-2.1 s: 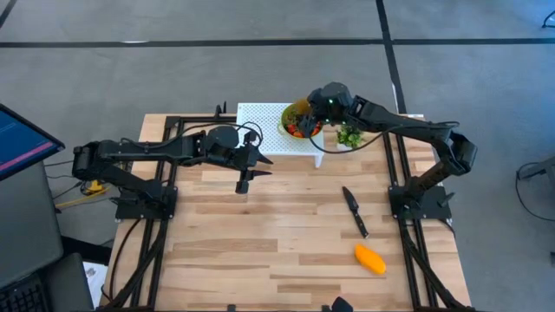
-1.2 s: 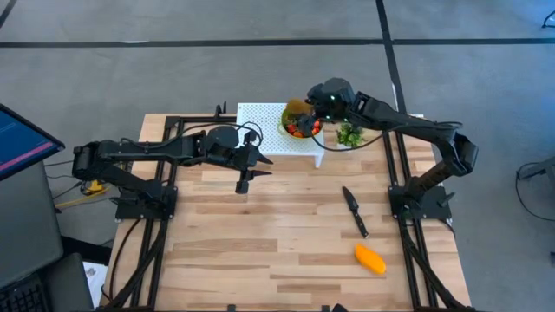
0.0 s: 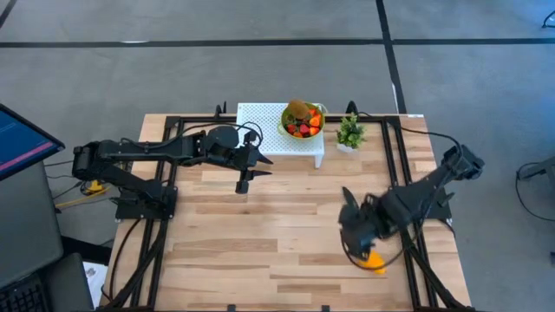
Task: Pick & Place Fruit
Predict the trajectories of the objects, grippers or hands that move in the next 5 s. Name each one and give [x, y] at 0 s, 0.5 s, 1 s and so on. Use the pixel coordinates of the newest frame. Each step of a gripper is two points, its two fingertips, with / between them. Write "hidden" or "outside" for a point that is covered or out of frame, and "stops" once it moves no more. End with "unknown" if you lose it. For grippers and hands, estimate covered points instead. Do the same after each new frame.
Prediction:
orange mango: [370, 259] [370, 259] [371, 261] [373, 260] [375, 260] [364, 266] [322, 245] [296, 205] [290, 159] [305, 121] [306, 117]
robot's right gripper: [352, 238]/[358, 219] [361, 262]/[371, 245] [364, 267]/[374, 252] [366, 267]/[376, 253] [371, 268]/[380, 255] [366, 273]/[372, 262] [314, 257]/[317, 246] [288, 218]/[289, 206] [283, 174]/[284, 161] [301, 130]/[307, 119] [301, 121]/[308, 112]

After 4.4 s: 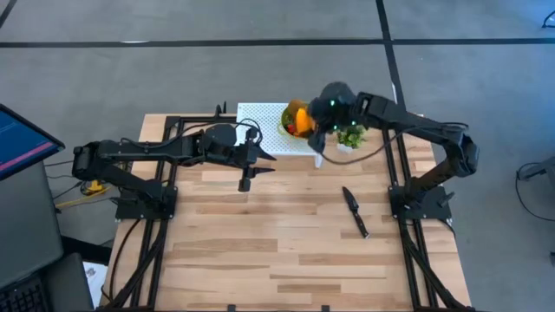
orange mango: [304, 122] [305, 118] [307, 113] [307, 111] [307, 115] stops
robot's left gripper: [276, 161]/[275, 170] [277, 160]/[275, 169] [277, 159]/[276, 168] [277, 159]/[277, 168] [278, 158]/[277, 167] [278, 158]/[277, 167] [279, 157]/[278, 166] [279, 157]/[278, 166] [280, 155]/[279, 164] stops
robot's right gripper: [299, 138]/[303, 126] [302, 118]/[309, 109] [301, 122]/[307, 112] [301, 124]/[309, 113] [300, 125]/[309, 112] [299, 113]/[310, 97] [299, 153]/[304, 134] [322, 203]/[326, 185] [349, 218]/[359, 204] [357, 225]/[369, 216] [354, 227]/[366, 219]

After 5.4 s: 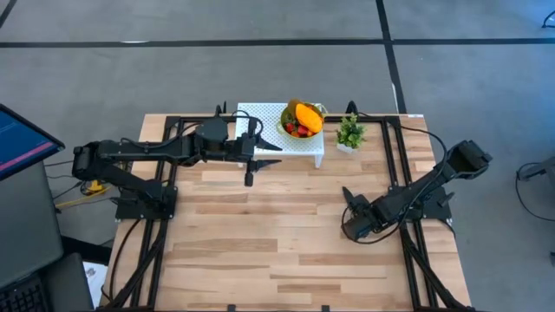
black knife: [355, 211] [351, 212] [343, 213] [335, 215] [316, 205] [306, 190] [304, 182] [292, 175] [290, 173] [290, 175] [285, 154]
robot's left gripper: [282, 150]/[282, 160] [282, 150]/[282, 160] [282, 150]/[282, 160] [283, 149]/[282, 159] [279, 161]/[278, 170] [281, 174]/[277, 186] [290, 174]/[284, 194] [294, 178]/[287, 196] [295, 176]/[289, 193] [293, 181]/[291, 186] [293, 180]/[291, 186]
robot's right gripper: [352, 226]/[365, 219] [354, 224]/[358, 222] [353, 225]/[357, 223] [352, 226]/[356, 223] [316, 218]/[319, 215] [302, 202]/[304, 197] [302, 197]/[304, 192] [290, 189]/[291, 183] stops

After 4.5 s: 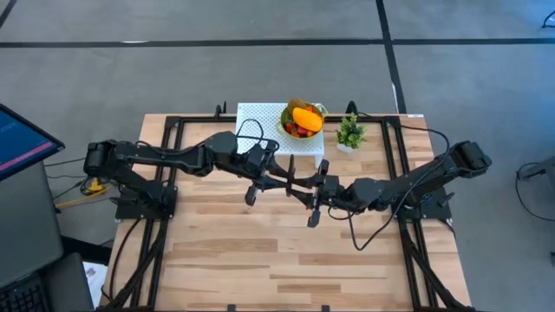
black knife: [290, 175] [285, 154] [279, 132] [273, 111] [262, 108] [260, 115] [262, 125] [266, 129] stops
robot's left gripper: [293, 181]/[291, 186] [293, 180]/[291, 186] [291, 169]/[289, 174] [277, 119]/[278, 121] [258, 112]/[261, 113] [261, 124]/[264, 125] [260, 131]/[263, 131] [261, 131]/[266, 131] [257, 116]/[261, 118] [248, 150]/[248, 150] [236, 180]/[236, 180]
robot's right gripper: [287, 187]/[288, 180] [287, 187]/[288, 180] [294, 189]/[298, 173] [331, 168]/[340, 158] [338, 165]/[350, 158] [336, 169]/[348, 161] [336, 169]/[348, 161] [335, 169]/[347, 162] [328, 164]/[339, 156] [308, 162]/[311, 145] [305, 173]/[305, 172]

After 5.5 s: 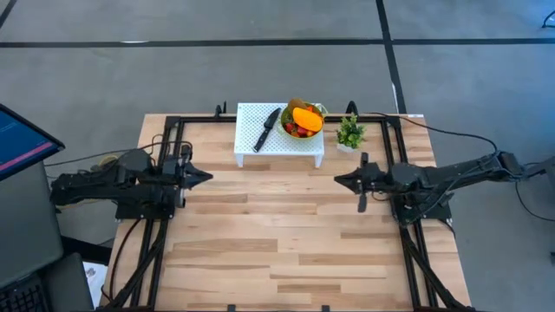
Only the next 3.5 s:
robot's right gripper: [332, 178]/[332, 178] [350, 175]/[350, 175] stops

